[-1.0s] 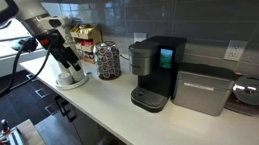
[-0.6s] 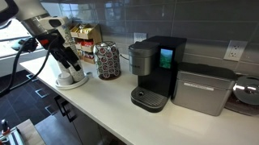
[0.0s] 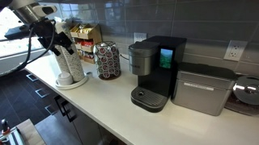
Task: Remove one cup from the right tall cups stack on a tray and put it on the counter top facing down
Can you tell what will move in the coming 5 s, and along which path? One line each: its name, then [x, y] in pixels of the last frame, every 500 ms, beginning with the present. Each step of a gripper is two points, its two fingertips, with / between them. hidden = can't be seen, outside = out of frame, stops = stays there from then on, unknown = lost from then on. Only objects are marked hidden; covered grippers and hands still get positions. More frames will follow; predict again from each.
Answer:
patterned paper cup: [64, 33] [64, 33] [64, 33] [64, 33] [64, 33] [64, 33] [64, 33] [64, 32] [63, 29] [61, 16] [64, 8]
gripper: [73, 54]/[60, 56] [61, 37]/[46, 41] [61, 36]/[46, 40] [57, 31]/[41, 32] [58, 26]/[43, 28] [62, 26]/[48, 28] [66, 25]/[52, 27] [66, 25]/[57, 27] [65, 22]/[56, 23] [59, 5]/[50, 7] outside

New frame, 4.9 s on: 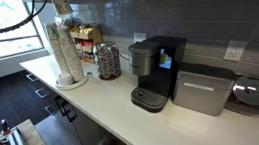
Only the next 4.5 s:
patterned paper cup: [62, 5] [77, 29] [85, 51] [85, 60] [85, 68] [89, 73] [92, 79] [94, 84] [94, 87] [94, 87]
gripper: outside [81, 16]/[73, 17] [89, 47]/[80, 47] [89, 52]/[80, 52] [90, 60]/[81, 60] [94, 67]/[85, 65] [98, 72]/[89, 71] [101, 72]/[88, 71] [98, 66]/[86, 65] [90, 60]/[79, 59]

